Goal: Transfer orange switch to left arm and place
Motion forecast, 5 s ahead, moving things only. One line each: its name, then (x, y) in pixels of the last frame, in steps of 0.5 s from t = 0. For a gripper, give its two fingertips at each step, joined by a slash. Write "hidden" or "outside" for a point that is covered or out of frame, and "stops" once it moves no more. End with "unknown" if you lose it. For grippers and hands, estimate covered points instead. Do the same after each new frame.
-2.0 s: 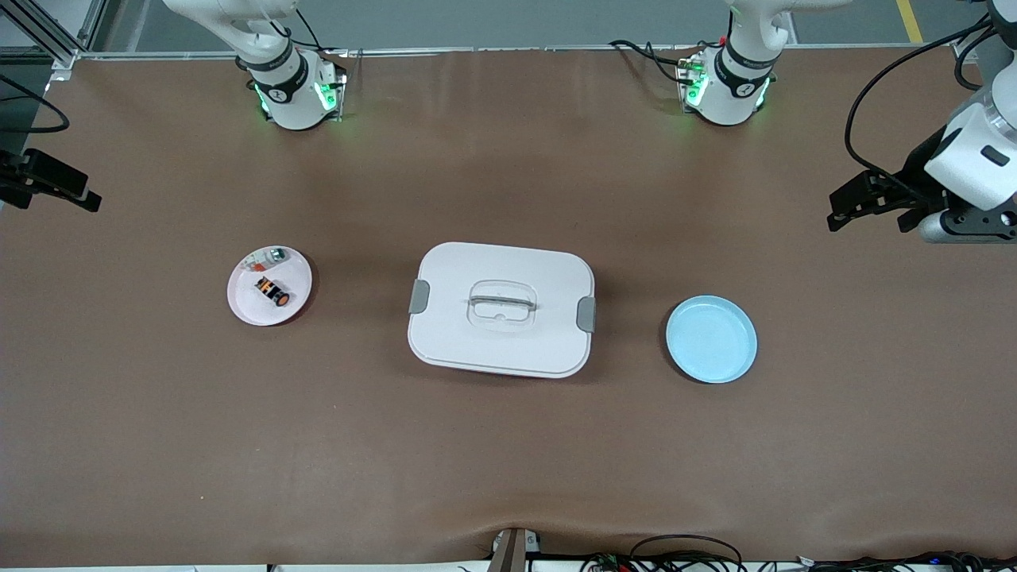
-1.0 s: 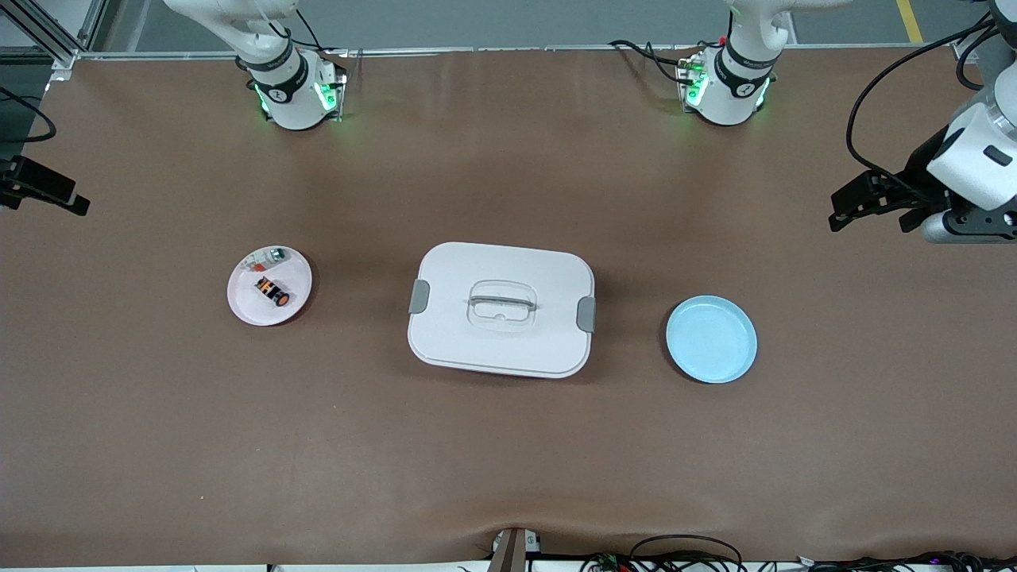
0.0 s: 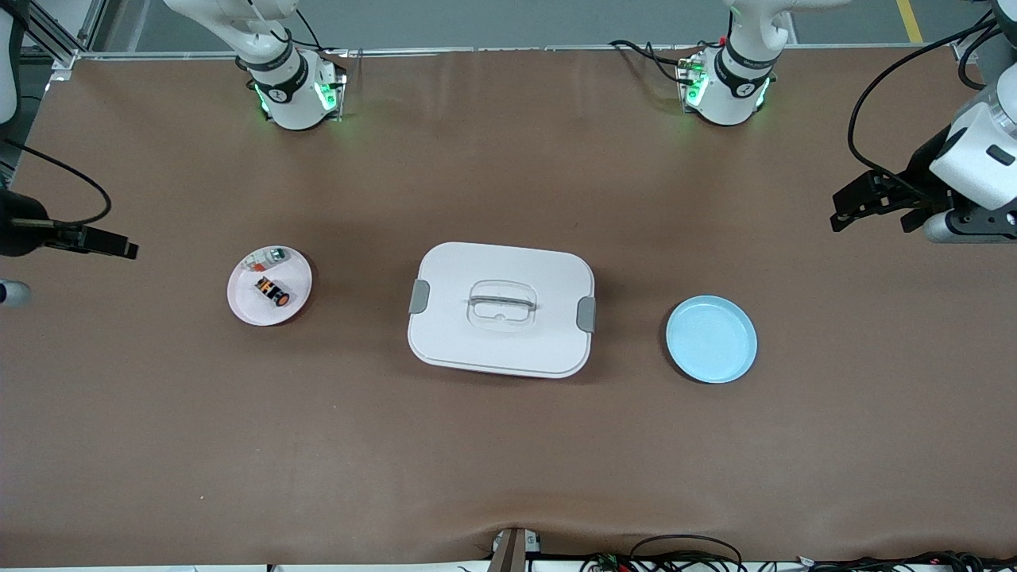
robot's right gripper: (77, 244)/(132, 251) (132, 255)/(172, 281) (159, 269)/(195, 296) (196, 263)/(226, 291) (227, 267)/(255, 293) (244, 275)/(270, 299) (250, 276)/(276, 300) (254, 280)/(279, 304) (258, 280)/(284, 303) (266, 284)/(286, 301) (271, 280)/(292, 297)

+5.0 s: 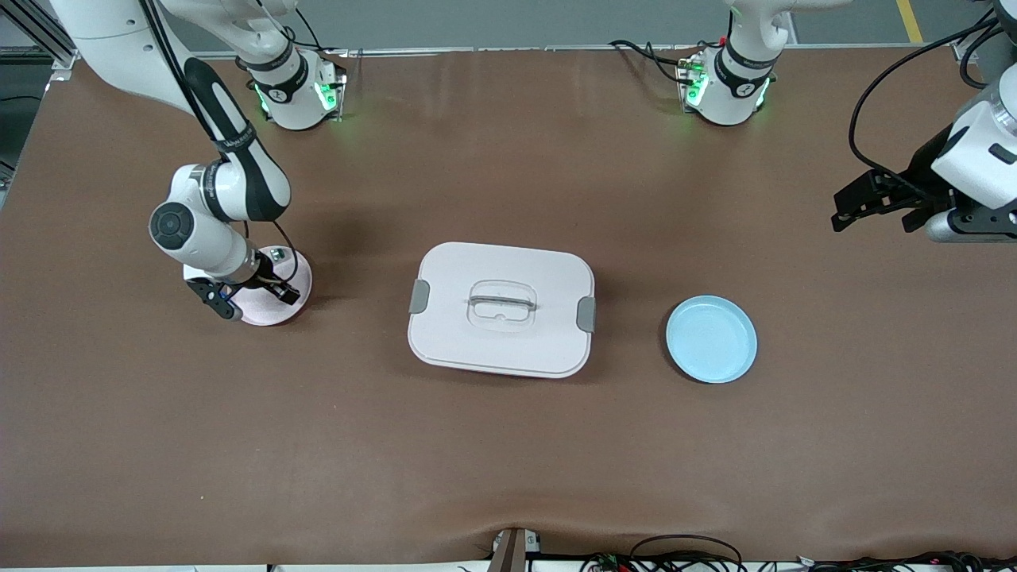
orange and black switch: (281, 289) (314, 276) (353, 258) (395, 237) (454, 216) (497, 216) (526, 228) (548, 238) (552, 241) (559, 252) (602, 249)
robot's left gripper: (836, 226)/(901, 227) (822, 214)/(883, 220) (779, 190)/(823, 208) (700, 205)/(732, 226) (585, 223)/(623, 244) (545, 231)/(583, 249) (530, 231)/(568, 245) (531, 237)/(568, 250) (536, 242)/(554, 249) (536, 243)/(554, 250) (575, 242)/(593, 249)
robot's right gripper: (272, 279)/(293, 297) (302, 261)/(322, 285) (342, 246)/(358, 278) (401, 217)/(411, 256) (452, 200)/(458, 243) (515, 208)/(515, 254) (557, 216)/(552, 262) (564, 226)/(558, 272) (566, 227)/(560, 274) (567, 227)/(560, 274) (550, 229)/(547, 289)

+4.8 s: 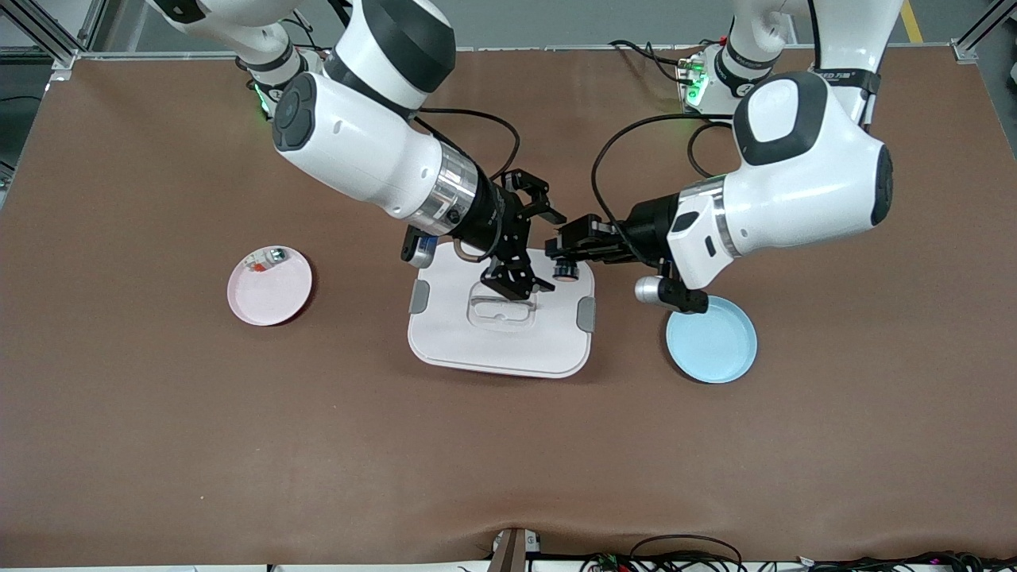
orange and black switch: (566, 261) (638, 237) (710, 214) (782, 191) (774, 227) (760, 268) (746, 309) (732, 316) (728, 318) (722, 323) (716, 333)
robot's left gripper: (545, 248)/(563, 255) (620, 219)/(640, 227) (712, 175)/(736, 183) (757, 180)/(783, 179) (771, 213)/(793, 201) (763, 271)/(774, 250) (744, 322)/(747, 300) (726, 327)/(728, 306) (726, 327)/(726, 307) (719, 334)/(719, 314) (713, 340)/(712, 322)
robot's right gripper: (562, 225)/(551, 286) (535, 224)/(554, 275) (535, 224)/(554, 275) (532, 223)/(555, 271) (532, 224)/(555, 271) (527, 225)/(552, 271) (527, 225)/(552, 271) (486, 233)/(524, 268) (447, 235)/(489, 262) (455, 227)/(499, 253) (404, 249)/(456, 255)

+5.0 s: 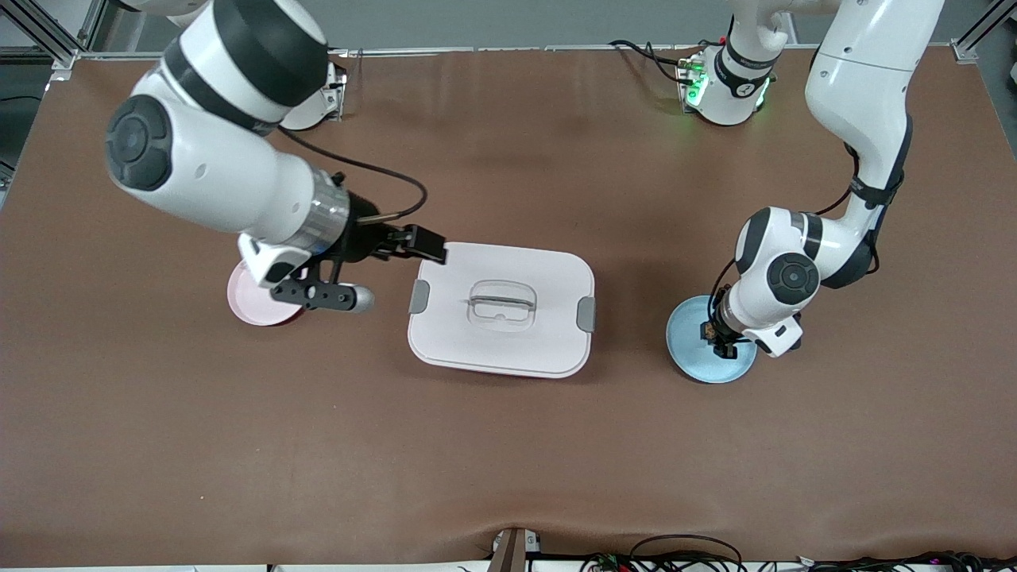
robot's left gripper: (712, 342)/(712, 324) (709, 346)/(708, 328) (708, 345)/(707, 327) (713, 359)/(711, 329) (746, 378)/(736, 333) (793, 382)/(778, 335) (776, 350)/(790, 311) (762, 336)/(798, 316) (779, 336)/(824, 327) (807, 304)/(859, 297) (839, 270)/(899, 265)
robot's right gripper: (394, 252)/(446, 256) (291, 274)/(347, 260) (230, 262)/(289, 250) (160, 269)/(220, 258) (117, 257)/(178, 251) (114, 246)/(174, 245) (102, 248)/(163, 252) (99, 249)/(160, 254) (98, 246)/(160, 251) (84, 245)/(146, 251) (64, 235)/(129, 240)

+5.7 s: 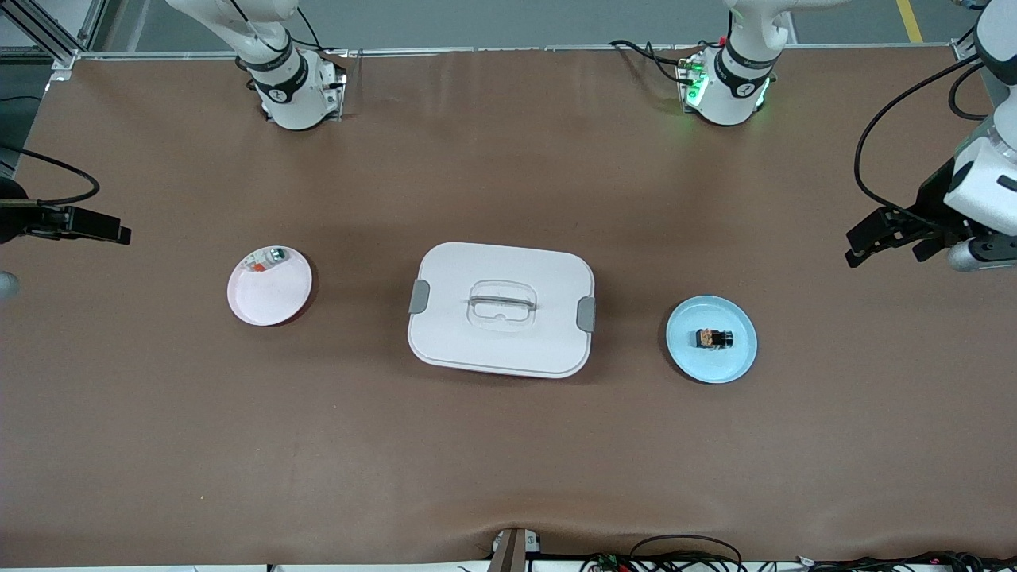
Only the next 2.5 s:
robot's left gripper: (851, 263)/(913, 257) (846, 266)/(907, 261) (840, 264)/(902, 259) (847, 239)/(911, 234) (845, 228)/(909, 225) (844, 231)/(908, 230)
robot's right gripper: (64, 232)/(127, 236) (42, 226)/(109, 230) (54, 218)/(118, 226) (65, 204)/(127, 213) (64, 196)/(127, 206) (58, 193)/(121, 204)

